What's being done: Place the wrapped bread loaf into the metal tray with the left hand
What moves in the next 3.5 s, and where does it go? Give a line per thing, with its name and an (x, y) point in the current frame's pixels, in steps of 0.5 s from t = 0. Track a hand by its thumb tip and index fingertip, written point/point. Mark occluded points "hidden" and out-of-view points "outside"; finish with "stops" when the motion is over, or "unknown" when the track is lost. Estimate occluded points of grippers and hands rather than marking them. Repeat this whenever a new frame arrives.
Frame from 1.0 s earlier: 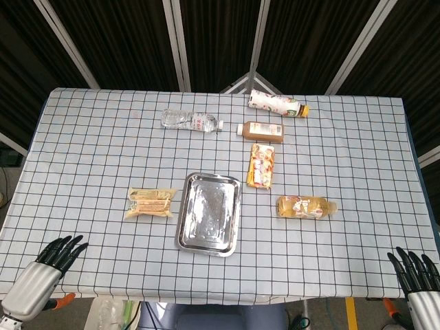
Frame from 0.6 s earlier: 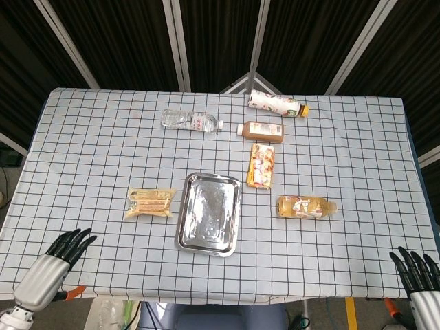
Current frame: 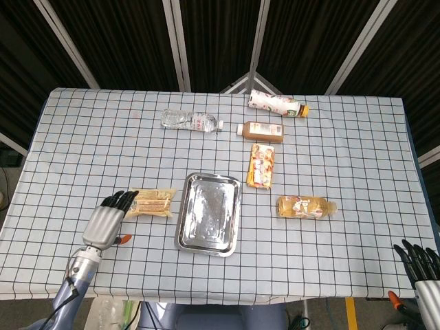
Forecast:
wrapped bread loaf: (150, 203) (150, 203) (149, 203) (154, 201) (176, 200) (212, 214) (215, 225) (215, 225)
left hand: (131, 236)/(138, 192) (151, 221)/(162, 180) (151, 217)/(162, 178) (159, 214)/(168, 178) (178, 214)/(191, 176) (206, 229)/(226, 191) (174, 249)/(195, 204) (107, 272)/(114, 223)
right hand: (389, 291)/(394, 245) (397, 286)/(404, 240) (398, 285)/(406, 239) (401, 285)/(410, 239) (408, 285)/(420, 238) (414, 282)/(430, 236) (407, 284)/(420, 238) (404, 289)/(415, 243)

